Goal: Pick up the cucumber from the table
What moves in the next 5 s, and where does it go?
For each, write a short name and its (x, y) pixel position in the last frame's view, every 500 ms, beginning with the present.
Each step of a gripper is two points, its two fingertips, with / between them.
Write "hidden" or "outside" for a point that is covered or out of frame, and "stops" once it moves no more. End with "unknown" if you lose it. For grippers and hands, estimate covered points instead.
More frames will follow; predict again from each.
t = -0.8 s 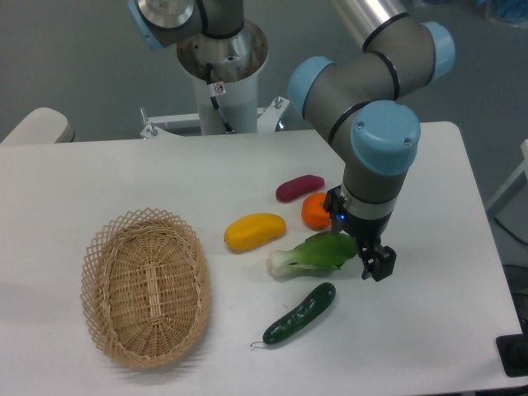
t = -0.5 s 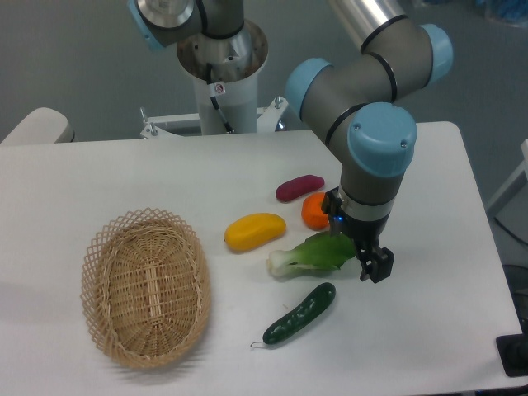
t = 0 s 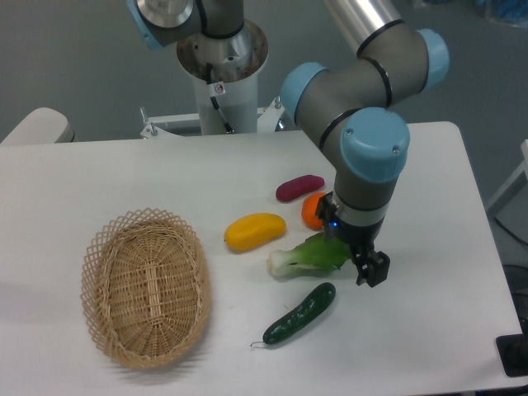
dark green cucumber: (300, 314) (300, 314) (300, 314) (300, 314) (300, 314) (300, 314) (296, 315) (285, 317) (251, 307) (203, 283) (186, 269)
gripper: (361, 279)/(331, 239) (343, 309)/(309, 271) (325, 326)/(285, 297) (330, 327)/(293, 298) (329, 330)/(293, 302) (324, 328)/(289, 301) (313, 321)/(303, 314) (316, 325)/(307, 318) (265, 309)/(256, 301) (203, 280)/(193, 273) (197, 273)/(187, 266)

